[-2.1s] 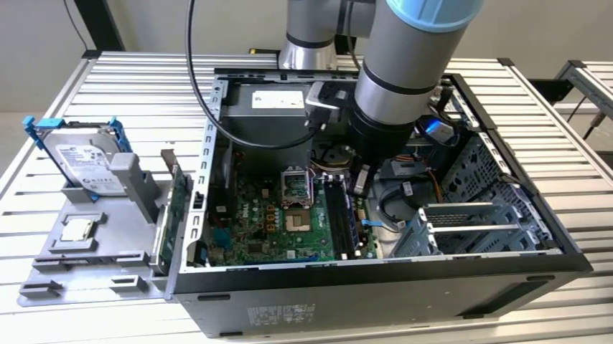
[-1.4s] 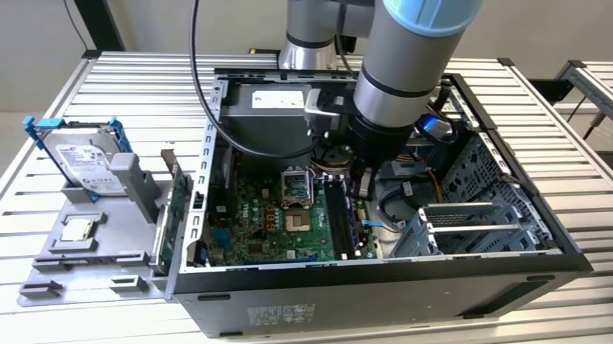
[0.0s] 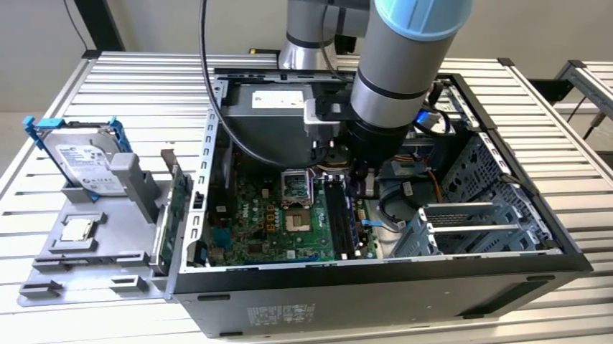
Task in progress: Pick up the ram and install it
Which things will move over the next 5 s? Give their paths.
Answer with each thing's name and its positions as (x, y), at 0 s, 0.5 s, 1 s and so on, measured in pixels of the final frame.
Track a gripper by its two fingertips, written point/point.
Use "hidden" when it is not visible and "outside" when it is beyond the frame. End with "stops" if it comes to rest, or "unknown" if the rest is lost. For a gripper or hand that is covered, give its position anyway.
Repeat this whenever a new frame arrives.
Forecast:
gripper: (352, 193)/(352, 193) (352, 193)/(352, 193) (352, 194)/(352, 194) (351, 198)/(351, 198) (350, 201)/(350, 201) (351, 197)/(351, 197) (353, 191)/(353, 191) (356, 183)/(356, 183) (359, 176)/(359, 176) (360, 171)/(360, 171) (360, 171)/(360, 171)

